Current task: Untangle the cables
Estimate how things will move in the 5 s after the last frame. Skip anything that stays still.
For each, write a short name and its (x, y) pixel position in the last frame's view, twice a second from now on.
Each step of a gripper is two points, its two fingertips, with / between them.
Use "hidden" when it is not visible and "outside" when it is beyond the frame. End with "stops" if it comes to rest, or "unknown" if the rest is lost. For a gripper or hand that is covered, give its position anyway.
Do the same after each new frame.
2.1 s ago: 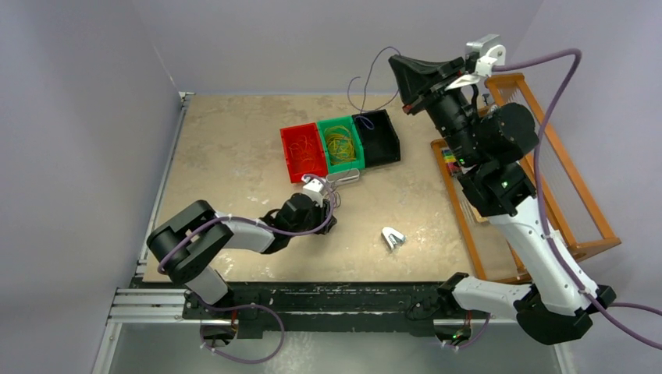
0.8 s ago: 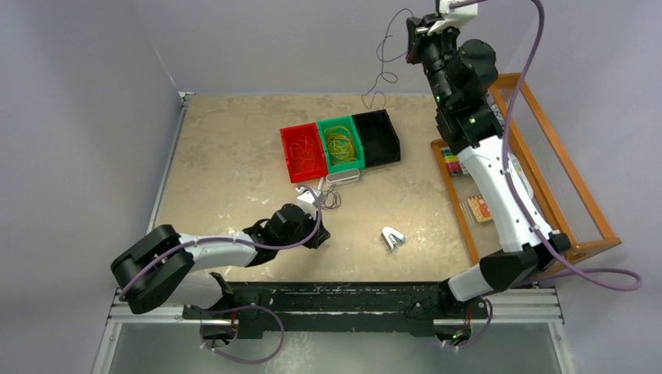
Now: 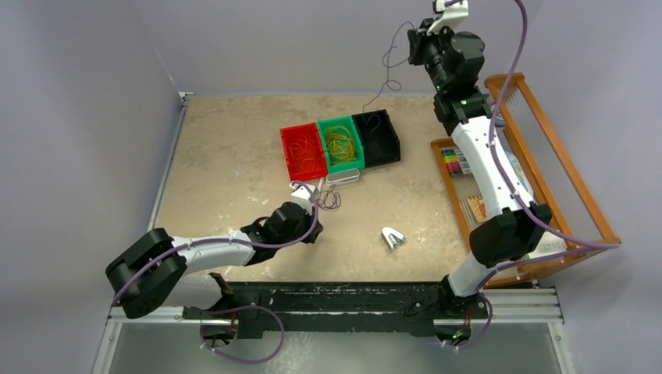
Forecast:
thin purple cable: (389, 70) (384, 92) (380, 108) (378, 120) (376, 127) (375, 133) (376, 138) stops
robot's left gripper: (319, 225)/(322, 227) (319, 221)/(322, 222) (318, 220)/(322, 221) (320, 216)/(323, 217) (320, 216)/(323, 217) (320, 215)/(323, 216) (319, 215)/(323, 216) (313, 208)/(320, 209) (317, 194)/(326, 195) (327, 195)/(333, 197) (326, 189)/(332, 191)
robot's right gripper: (410, 30)/(410, 30) (398, 65)/(398, 65) (394, 76)/(394, 76) (390, 100)/(390, 100) (383, 119)/(383, 119) (379, 124)/(379, 124) (370, 133)/(370, 133) (377, 118)/(386, 116) (388, 118)/(399, 117) (384, 145)/(394, 144) (383, 145)/(393, 144)

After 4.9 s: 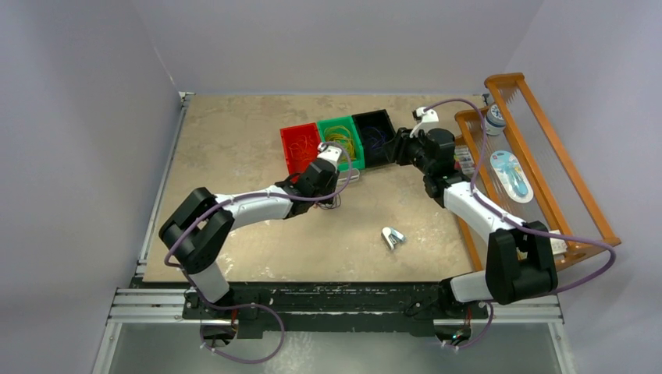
thin dark purple cable: (331, 198) (331, 198) (333, 190) (340, 199) (344, 203) (343, 200) (341, 192) (346, 191) (352, 194) (356, 195) (357, 191)
robot's left gripper: (326, 189)/(332, 191) (328, 191)/(330, 192) (332, 177)/(333, 177) (338, 185)/(338, 185) (343, 189)/(343, 190) (349, 188)/(350, 189) (343, 168)/(344, 169) (329, 163)/(330, 164) (309, 147)/(310, 147) (294, 134)/(295, 134) (314, 155)/(328, 162)
robot's right gripper: (384, 145)/(393, 144) (382, 148)/(391, 147) (379, 155)/(398, 152) (356, 179)/(368, 170) (344, 186)/(353, 177) (332, 183)/(337, 178) (338, 180)/(340, 179) (350, 179)/(350, 179) (361, 173)/(361, 173) (370, 174)/(370, 174) (363, 160)/(363, 160)

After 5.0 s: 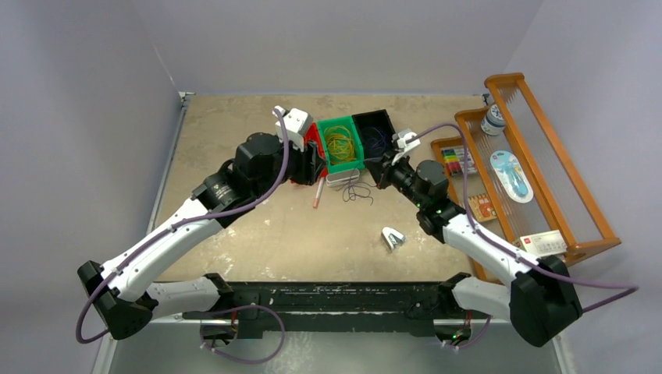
thin dark purple cable: (357, 191) (354, 191) (354, 192) (356, 191) (359, 187) (363, 182) (350, 167) (330, 152) (304, 136) (302, 137) (299, 139)
robot's left gripper: (313, 155)/(327, 161) (333, 158)/(349, 168) (352, 172)/(355, 173) (352, 169)/(352, 169) (346, 163)/(347, 163) (338, 151)/(339, 152) (318, 130)/(320, 131) (294, 114)/(295, 114) (265, 93)/(267, 93) (262, 92)/(263, 92) (292, 107)/(293, 108)
robot's right gripper: (364, 160)/(364, 160) (356, 155)/(356, 155) (353, 156)/(353, 156) (355, 156)/(364, 151) (358, 158)/(371, 154) (357, 167)/(365, 165) (355, 178)/(367, 175) (353, 180)/(367, 175) (352, 185)/(370, 180) (355, 185)/(371, 179) (354, 170)/(371, 150)

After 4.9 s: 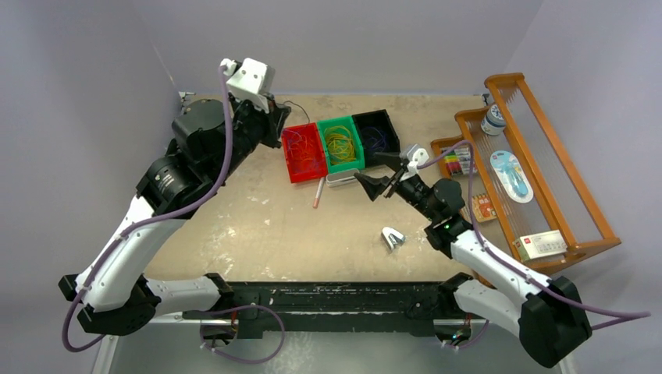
thin dark purple cable: (300, 137) (311, 162) (314, 151) (321, 168) (341, 168) (362, 164) (374, 147) (376, 127) (376, 120) (376, 124) (380, 129)
robot's left gripper: (288, 106)/(289, 106) (301, 111)/(302, 111) (310, 115)/(311, 116) (313, 115)/(314, 116) (307, 117)/(309, 118) (298, 121)/(313, 127) (295, 125)/(311, 129) (291, 138)/(306, 140) (294, 137)/(309, 139) stops
robot's right gripper: (355, 172)/(373, 153) (340, 169)/(352, 144) (322, 168)/(330, 145) (304, 166)/(308, 149) (309, 152)/(309, 152) (340, 140)/(340, 140) (372, 124)/(372, 124) (382, 100)/(382, 100) (381, 89)/(381, 89) (378, 105)/(378, 105) (390, 112)/(390, 112)

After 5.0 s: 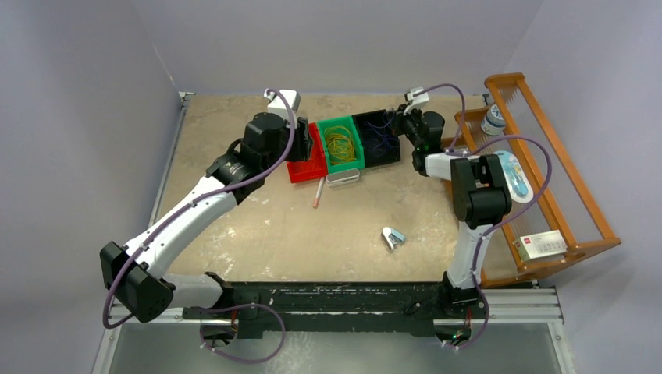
robot's left gripper: (297, 138)/(312, 141) (300, 139)/(314, 142) (300, 139)/(314, 142) (300, 140)/(314, 143) (299, 140)/(314, 143) (299, 140)/(314, 143) (300, 141)/(314, 143) (300, 142)/(315, 144) (295, 145)/(314, 147) (267, 152)/(290, 150) (246, 180)/(268, 173)
robot's right gripper: (390, 112)/(390, 112) (390, 113)/(390, 113) (379, 120)/(380, 120) (374, 125)/(385, 120) (382, 121)/(390, 118) (377, 133)/(386, 129) (370, 123)/(377, 121) (371, 134)/(374, 133) (372, 118)/(384, 114) (398, 127)/(422, 118) (410, 165)/(441, 159)

